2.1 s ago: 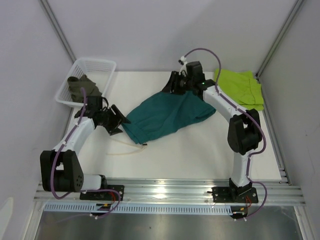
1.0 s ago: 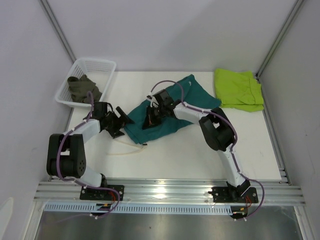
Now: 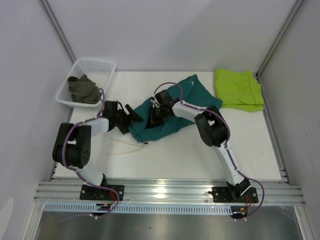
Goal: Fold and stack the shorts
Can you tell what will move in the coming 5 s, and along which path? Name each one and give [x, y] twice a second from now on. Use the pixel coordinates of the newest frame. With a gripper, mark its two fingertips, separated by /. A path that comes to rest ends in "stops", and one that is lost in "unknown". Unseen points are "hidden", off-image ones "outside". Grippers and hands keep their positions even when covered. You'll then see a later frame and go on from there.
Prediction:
teal shorts: [174, 109] [175, 109] [172, 110] [169, 111] [164, 111] [158, 110] stops
robot's left gripper: [134, 129]/[143, 120] [137, 126]/[141, 121] [141, 121]/[142, 121] [135, 115]/[136, 114] [124, 111]/[124, 110] [121, 110]/[121, 110] [121, 111]/[121, 111] [121, 111]/[121, 111] [120, 112]/[121, 111] [119, 111]/[120, 111] [118, 112]/[118, 112]
robot's right gripper: [146, 129]/[146, 129] [146, 129]/[146, 129] [146, 128]/[146, 128] [160, 106]/[160, 106] [182, 108]/[185, 110] [201, 104]/[208, 108] [200, 111]/[207, 115] [198, 107]/[205, 110] [195, 110]/[197, 111] [206, 118]/[206, 118] [211, 120]/[211, 120]

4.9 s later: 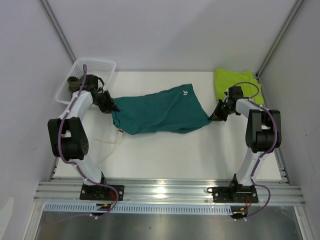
teal shorts: [160, 111] [159, 113] [158, 113] [156, 113] [152, 116] [145, 120] [137, 123] [128, 120] [127, 120] [129, 120] [134, 120]
robot's left gripper: [118, 112]/[119, 111] [117, 112]/[117, 111] [116, 112]/[117, 112] [114, 108]/[114, 108] [112, 107]/[113, 107] [116, 104]/[116, 104] [105, 107]/[105, 107] [90, 106]/[90, 106] [91, 104]/[91, 104] [94, 104]/[95, 104] [105, 104]/[105, 103]
robot's right gripper: [209, 119]/[209, 119] [211, 121]/[212, 122] [207, 97]/[211, 99] [171, 105]/[173, 106] [152, 120]/[152, 120] [136, 130]/[136, 130] [118, 135]/[118, 135] [112, 131]/[112, 131] [121, 112]/[121, 112] [122, 119]/[122, 119] [125, 126]/[125, 126]

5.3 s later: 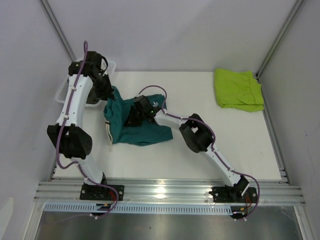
teal shorts: [138, 120] [140, 120] [141, 119] [142, 119] [142, 119] [142, 118] [141, 119] [140, 121] [142, 123] stops
robot's left gripper: [113, 100]/[114, 100] [121, 100]/[121, 100] [120, 101]/[121, 100] [119, 99]/[120, 98] [119, 98]/[120, 98] [119, 98]/[120, 98] [122, 96]/[122, 95] [135, 97]/[136, 97] [144, 108]/[144, 108] [142, 109]/[159, 112] [132, 103]/[149, 99]
robot's right gripper: [125, 126]/[125, 126] [124, 126]/[124, 126] [130, 119]/[131, 119] [156, 104]/[159, 106] [171, 114]/[177, 116] [167, 117]/[173, 118] [166, 123]/[166, 123] [159, 131]/[159, 131] [160, 131]/[160, 131] [161, 130]/[161, 130] [167, 127]/[169, 128]

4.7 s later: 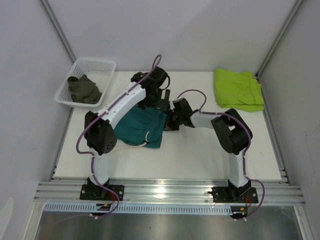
robot's left gripper: [145, 109]/[162, 111] [127, 105]/[143, 99] [125, 115]/[139, 108] [139, 122]/[149, 114] [143, 133]/[152, 124] [140, 132]/[150, 123] [125, 113]/[136, 105] [129, 118]/[141, 111] [141, 118]/[152, 109] [150, 117]/[160, 107] [153, 117]/[162, 107]
robot's right gripper: [162, 129]/[162, 129] [171, 122]/[179, 126] [173, 115]/[180, 118] [157, 113]/[157, 113] [158, 121]/[158, 121] [158, 118]/[158, 118] [162, 112]/[164, 113] [168, 116]/[178, 123] [163, 122]/[172, 129] [159, 120]/[169, 126] [163, 116]/[172, 122]

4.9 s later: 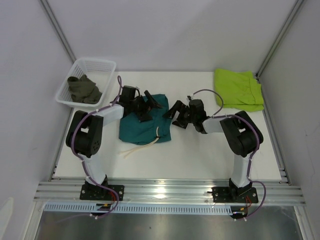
teal shorts: [145, 120] [144, 121] [142, 121] [150, 117] [168, 104] [198, 85] [210, 80] [226, 83] [233, 86] [236, 82] [240, 84]
lime green shorts: [238, 90] [238, 90] [238, 90] [238, 90] [238, 90] [239, 90] [239, 91] [244, 94] [247, 96] stops
robot's left gripper: [153, 117]/[162, 107] [153, 122]/[162, 112] [153, 121]/[162, 111] [153, 121]/[162, 110] [142, 98]/[151, 88] [141, 109]/[150, 98] [139, 110]/[149, 100] [139, 111]/[149, 100] [141, 108]/[151, 98] [141, 107]/[152, 97] [143, 108]/[154, 98]
robot's right gripper: [163, 116]/[172, 122] [156, 117]/[165, 123] [156, 120]/[160, 123] [158, 122]/[158, 123] [183, 102]/[184, 102] [211, 76]/[211, 76] [217, 71]/[217, 71] [243, 77]/[243, 77] [246, 80]/[246, 81] [250, 72]/[250, 72] [254, 75]/[254, 75]

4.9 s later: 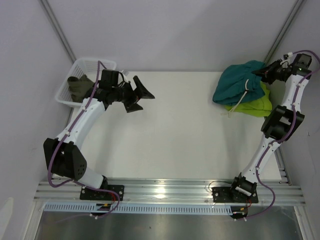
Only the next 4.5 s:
teal shorts: [239, 83] [244, 88] [246, 90] stops
robot's left gripper: [143, 108]/[154, 97] [145, 108]/[156, 98] [146, 109]/[157, 100] [147, 112]/[158, 102] [147, 111]/[159, 102] [147, 109]/[159, 100] [147, 108]/[159, 99] [147, 105]/[158, 97] [136, 112]/[149, 108] [124, 132]/[136, 131]
robot's right gripper: [253, 74]/[253, 74] [261, 83]/[261, 83] [264, 86]/[264, 86] [262, 88]/[263, 89] [259, 87]/[269, 94] [262, 83]/[274, 92] [275, 67]/[289, 77] [240, 76]/[255, 84] [223, 95]/[239, 99] [216, 123]/[232, 125]

